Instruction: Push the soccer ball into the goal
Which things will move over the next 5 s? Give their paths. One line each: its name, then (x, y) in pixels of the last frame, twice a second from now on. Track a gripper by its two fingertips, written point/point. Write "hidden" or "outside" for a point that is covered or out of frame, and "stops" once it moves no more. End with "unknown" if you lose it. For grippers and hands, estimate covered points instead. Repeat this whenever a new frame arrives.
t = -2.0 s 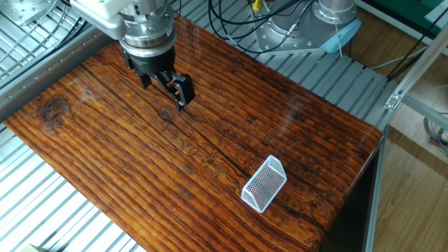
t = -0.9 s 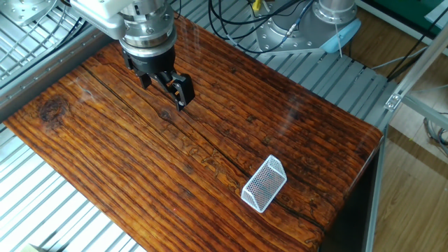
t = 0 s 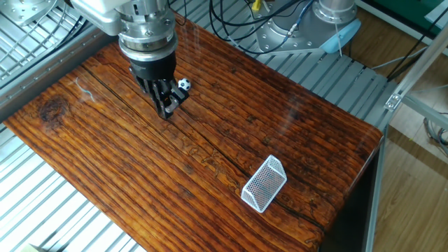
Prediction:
gripper: (164, 112)/(164, 112) (164, 110)/(163, 110) (164, 106)/(164, 106) (170, 102)/(170, 101) (171, 99)/(170, 99) (169, 97)/(169, 97) (180, 104)/(179, 104) (181, 100)/(181, 100) (174, 78)/(174, 78) (165, 62)/(165, 62) (169, 64)/(169, 64)

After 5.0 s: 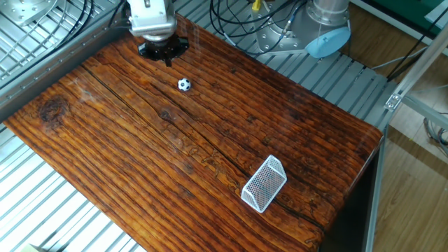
small black and white soccer ball: (184, 85) (184, 85) (184, 85) (184, 85) (185, 85) (192, 93) (195, 102) (195, 109) (198, 118) (205, 127) (205, 129)
gripper: (169, 64)/(169, 64) (169, 70)/(169, 70) (173, 75)/(173, 75) (175, 76)/(175, 76) (180, 79)/(180, 79) (187, 86)/(186, 86) (189, 89)/(189, 89) (195, 99)/(194, 99) (193, 102)/(192, 103) (190, 110)/(190, 110) (196, 117)/(196, 117)

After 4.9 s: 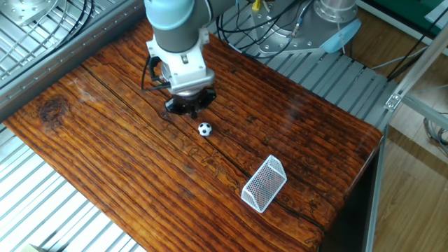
small black and white soccer ball: (204, 130) (206, 129) (214, 135) (215, 136) (215, 136) (220, 148) (223, 161) (224, 173) (226, 179) stops
gripper: (195, 115)/(194, 115) (200, 122)/(200, 122) (208, 128)/(208, 128) (204, 123)/(204, 123) (210, 125)/(210, 125) (221, 134)/(220, 134) (210, 135)/(209, 135) (203, 140)/(202, 140) (200, 131)/(200, 131) (202, 122)/(201, 122) (200, 150)/(199, 150)

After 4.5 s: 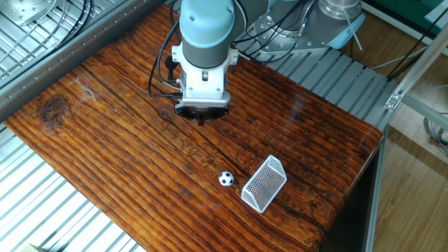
small black and white soccer ball: (226, 179) (226, 179) (226, 179) (226, 179) (226, 179) (226, 179) (229, 179) (245, 178) (262, 177) (274, 176) (274, 177)
gripper: (202, 122)/(201, 122) (200, 149)/(199, 149) (205, 178)/(204, 178) (207, 185)/(207, 185) (211, 180)/(211, 180) (214, 180)/(214, 180) (217, 176)/(216, 176) (217, 178)/(216, 178) (242, 180)/(242, 180) (253, 177)/(252, 177) (247, 173)/(247, 173)

